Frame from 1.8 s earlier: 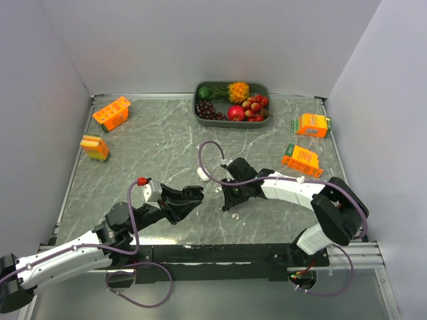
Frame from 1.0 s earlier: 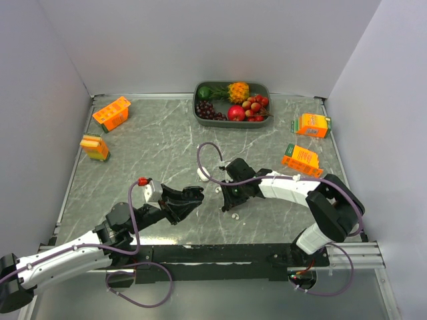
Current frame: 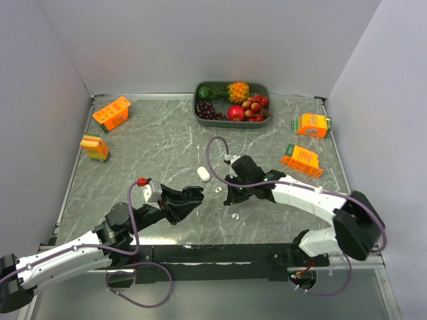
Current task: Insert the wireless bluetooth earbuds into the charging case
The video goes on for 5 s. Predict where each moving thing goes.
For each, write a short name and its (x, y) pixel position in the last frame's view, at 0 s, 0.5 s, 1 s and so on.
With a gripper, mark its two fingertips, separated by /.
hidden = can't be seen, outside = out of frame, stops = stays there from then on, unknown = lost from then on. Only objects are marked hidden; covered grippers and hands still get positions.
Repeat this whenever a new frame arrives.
black charging case: (193, 192) (198, 188) (203, 180) (209, 171) (212, 171) (214, 170) stops
black earbud: (226, 203) (230, 182) (236, 170) (233, 165) (226, 165) (227, 168) (224, 173) (223, 172) hidden hidden hidden
robot's left gripper: (198, 195)/(201, 201) (202, 192)/(205, 198) (207, 181)/(211, 187) (213, 173)/(217, 178) (217, 173)/(221, 179) (218, 173)/(222, 179) stops
robot's right gripper: (228, 200)/(228, 200) (233, 172)/(233, 172) (240, 166)/(240, 166) (237, 161)/(237, 161) (230, 162)/(230, 162) (231, 164)/(231, 164) (225, 172)/(225, 172) (226, 170)/(226, 170) (224, 170)/(224, 170) (223, 172)/(223, 172) (223, 174)/(223, 174)

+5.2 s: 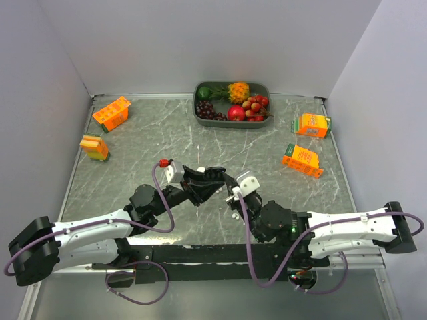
black charging case: (216, 173) (214, 171) (210, 173) (212, 195) (211, 199) (210, 198) stops
robot's left gripper: (220, 175)/(223, 181) (219, 174)/(223, 180) (215, 176)/(218, 182) (219, 199)/(219, 207) (217, 204)/(217, 212) (216, 202)/(217, 210) stops
robot's right gripper: (223, 175)/(223, 175) (220, 179)/(220, 179) (226, 170)/(233, 165) (212, 183)/(221, 169) (210, 201)/(216, 187) (206, 202)/(214, 189) (207, 199)/(215, 188) (207, 197)/(213, 189) (209, 193)/(211, 190) (206, 197)/(215, 185) (210, 194)/(223, 179)

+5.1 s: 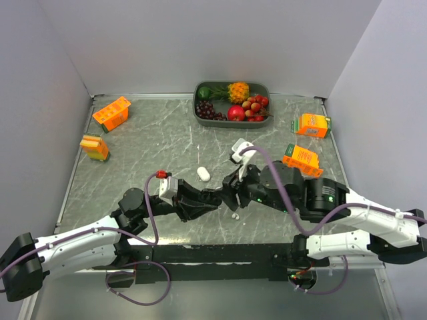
robot's left gripper: (216, 199)/(217, 206) (216, 197)/(217, 205) (216, 197)/(217, 205) (218, 201)/(219, 208) (219, 201)/(220, 209) (219, 199)/(220, 207) (219, 195)/(220, 203) (220, 193)/(221, 200) stops
robot's right gripper: (214, 191)/(224, 179) (207, 204)/(212, 195) (209, 201)/(214, 193) (207, 200)/(213, 192) (207, 198)/(213, 191) (207, 197)/(214, 189) (209, 196)/(216, 188) (210, 194)/(217, 186) (210, 192)/(216, 186) (212, 189)/(213, 188) (213, 188)/(213, 188)

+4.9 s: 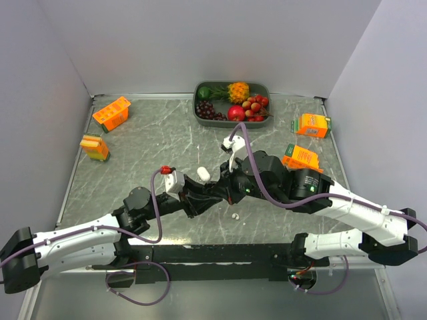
black charging case: (212, 188) (212, 186) (213, 187) (215, 190) (214, 192) (213, 192) (208, 187) (193, 168) (177, 157) stops
robot's left gripper: (220, 191)/(222, 198) (220, 190)/(222, 197) (219, 188)/(221, 195) (220, 195)/(222, 203) (220, 193)/(221, 200) (219, 192)/(221, 199) (215, 188)/(218, 195) (188, 161)/(193, 162) (180, 159)/(184, 157) (179, 160)/(183, 158) (175, 160)/(188, 152)
robot's right gripper: (213, 188)/(213, 188) (213, 187)/(213, 187) (217, 184)/(225, 177) (220, 173)/(222, 171) (216, 181)/(218, 180) (214, 185)/(215, 184) (212, 185)/(220, 177) (232, 165)/(244, 160) (225, 175)/(237, 170) stops

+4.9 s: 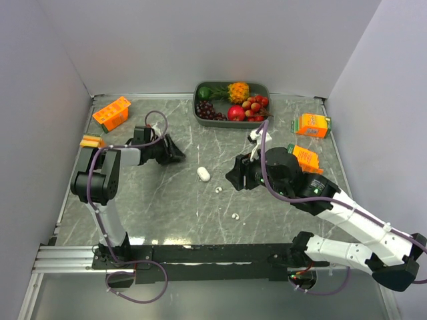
robot's left gripper: (177, 162)/(185, 157) (166, 168)/(179, 160) (144, 159)/(165, 153) (145, 167)/(162, 153) (166, 172)/(184, 167) (181, 177)/(200, 174) (165, 181)/(185, 176) (160, 183)/(180, 177) (159, 186)/(178, 180) stops
robot's right gripper: (226, 174)/(238, 169) (227, 176)/(239, 170) (230, 178)/(242, 173) (232, 176)/(244, 172) (226, 182)/(238, 178) (219, 178)/(233, 173) (198, 176)/(214, 170) (198, 177)/(212, 171) (200, 179)/(211, 173) (201, 182)/(209, 178) (200, 199)/(211, 191)

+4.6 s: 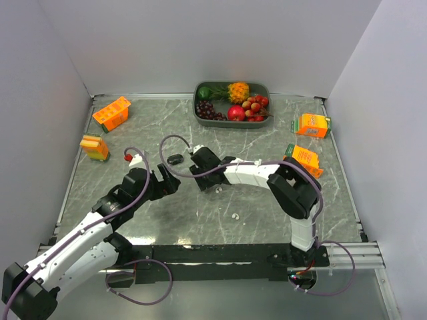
robot's left gripper: (159, 188)/(179, 182) (159, 190)/(179, 184) (174, 183)/(195, 185) (192, 182)/(206, 196) (197, 184)/(209, 199) (198, 184)/(209, 200) (197, 183)/(209, 200) (201, 181)/(213, 197) (199, 184)/(211, 200) stops
robot's right gripper: (200, 186)/(208, 182) (199, 198)/(213, 189) (217, 179)/(233, 171) (228, 181)/(245, 172) (230, 183)/(246, 174) stops

